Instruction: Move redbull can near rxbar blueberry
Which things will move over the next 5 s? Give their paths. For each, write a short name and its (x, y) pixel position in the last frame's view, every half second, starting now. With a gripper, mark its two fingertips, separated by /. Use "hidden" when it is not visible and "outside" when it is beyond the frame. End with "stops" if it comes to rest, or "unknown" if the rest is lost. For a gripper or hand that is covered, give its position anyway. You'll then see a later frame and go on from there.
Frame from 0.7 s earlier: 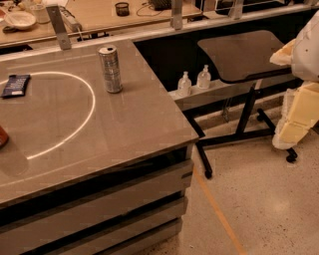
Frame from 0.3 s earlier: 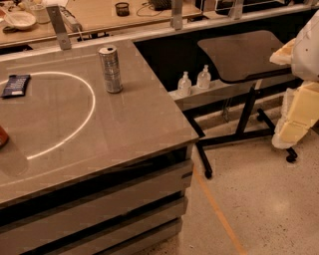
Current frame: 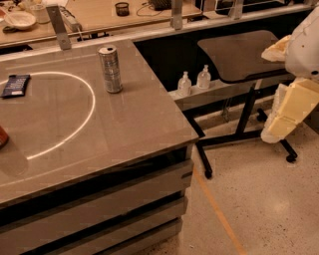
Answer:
robot gripper: (266, 138)/(263, 55) (236, 125)/(236, 49) (208, 118)/(214, 52) (192, 110)/(205, 49) (175, 103)/(195, 45) (152, 94)/(173, 41) (137, 89)/(159, 42) (128, 87)/(150, 43) (123, 86)/(146, 44) (116, 86)/(140, 45) (107, 87)/(129, 49)

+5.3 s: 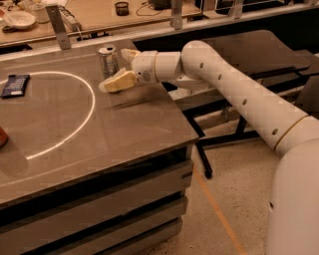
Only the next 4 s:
silver Red Bull can: (111, 69) (110, 69) (99, 66) (79, 56) (63, 52) (50, 51) (42, 54) (42, 59) (40, 63)
robot gripper: (101, 87)/(122, 52) (98, 76)/(112, 57) (86, 69)/(97, 55) (66, 60)/(77, 46) (50, 56)/(61, 41) (37, 55)/(48, 40) (28, 57)/(40, 43) (28, 61)/(40, 48) (26, 65)/(38, 51)

